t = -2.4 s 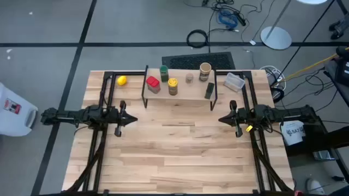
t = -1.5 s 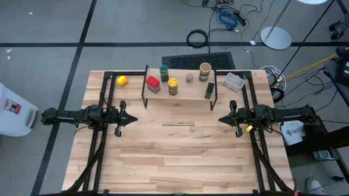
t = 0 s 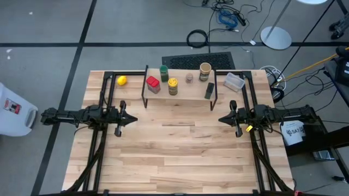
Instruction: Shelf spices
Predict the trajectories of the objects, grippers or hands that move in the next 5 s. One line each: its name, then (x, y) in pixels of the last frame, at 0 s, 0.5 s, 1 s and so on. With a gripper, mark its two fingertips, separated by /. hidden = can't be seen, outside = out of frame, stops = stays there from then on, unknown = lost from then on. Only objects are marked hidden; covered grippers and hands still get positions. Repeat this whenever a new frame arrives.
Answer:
robot's right gripper: (218, 120)/(218, 120) (218, 120)/(218, 120) (218, 120)/(218, 120) (218, 120)/(218, 120) (218, 120)/(218, 120) (218, 120)/(218, 120) (218, 120)/(218, 120) (218, 120)/(218, 120) (225, 110)/(225, 110) (234, 93)/(234, 93) (213, 97)/(213, 97)

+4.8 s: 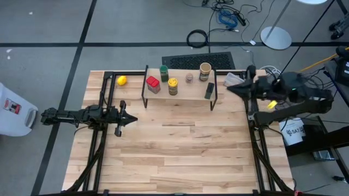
robot's left gripper: (138, 119)/(138, 120) (138, 120)/(138, 120) (133, 111)/(133, 112) (135, 101)/(135, 102) (146, 102)/(146, 103) stops
robot's right gripper: (225, 89)/(225, 89) (206, 102)/(206, 102) (206, 102)/(206, 102) (206, 102)/(206, 102) (203, 105)/(203, 105) (200, 111)/(200, 111) (205, 110)/(205, 110) (205, 109)/(210, 105) (205, 100)/(215, 94) (205, 94)/(217, 89) (203, 92)/(215, 88)

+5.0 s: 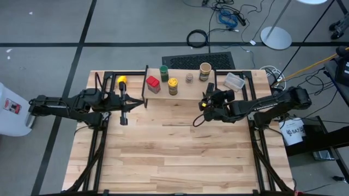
black spice tin: (209, 90) (210, 90) (209, 90) (204, 91) (196, 97) (187, 112) (179, 125) (176, 133) stops
robot's left gripper: (144, 101)/(144, 102) (144, 101)/(144, 102) (144, 101)/(144, 102) (144, 101)/(144, 102) (143, 99)/(143, 101) (154, 108)/(152, 120) (167, 120)/(165, 132) (163, 116)/(162, 128) stops
robot's right gripper: (203, 92)/(215, 88) (205, 91)/(213, 88) (207, 91)/(211, 89) (202, 92)/(206, 90) (193, 100)/(196, 96) (187, 114)/(189, 109) (180, 128)/(181, 124) (179, 137)/(179, 133) (174, 137)/(174, 133) (173, 135)/(174, 130) (173, 134)/(174, 127)

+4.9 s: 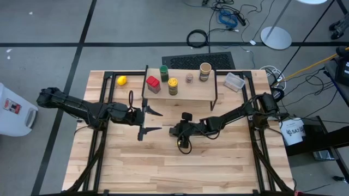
robot's left gripper: (163, 116)/(162, 128) (150, 97)/(152, 109) (146, 81)/(148, 92) (149, 76)/(150, 87) (151, 70)/(151, 81) (150, 74)/(148, 86) (153, 73)/(150, 87) (154, 78)/(150, 91) (152, 80)/(150, 91) stops
robot's right gripper: (173, 134)/(174, 128) (175, 131)/(176, 124) (177, 132)/(177, 125) (178, 137)/(178, 130) (179, 139)/(178, 132) stops

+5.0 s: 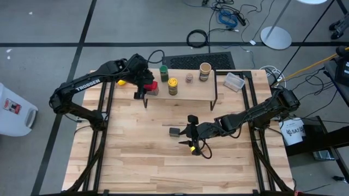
red-lidded spice container: (152, 88) (152, 89) (152, 89) (164, 104) (176, 119) (180, 123) (185, 126) (189, 130) (188, 131) stops
robot's left gripper: (152, 81)/(151, 91) (153, 83)/(152, 93) (153, 84)/(151, 92) (158, 91)/(156, 99) (178, 114)/(176, 123) (189, 123)/(186, 131) (191, 126)/(189, 134) (191, 124)/(189, 132) (189, 125)/(188, 133) stops
robot's right gripper: (179, 142)/(179, 135) (179, 142)/(179, 135) (179, 142)/(179, 135) (183, 143)/(183, 135) (204, 150)/(203, 142) (210, 153)/(210, 145) stops

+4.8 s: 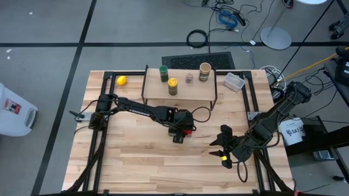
robot's left gripper: (188, 126)/(187, 134) (187, 126)/(186, 136) (188, 122)/(186, 133) (174, 97)/(174, 110) (166, 76)/(167, 89) (163, 72)/(166, 84) (162, 65)/(164, 77) (160, 60)/(163, 74) (163, 62)/(166, 76) (163, 63)/(165, 76) (165, 65)/(166, 76)
robot's right gripper: (210, 153)/(210, 145) (210, 153)/(210, 146) (205, 147)/(207, 140) (196, 138)/(197, 133) (194, 132)/(194, 132) (189, 130)/(189, 130) (195, 129)/(195, 129) (201, 131)/(201, 131) stops

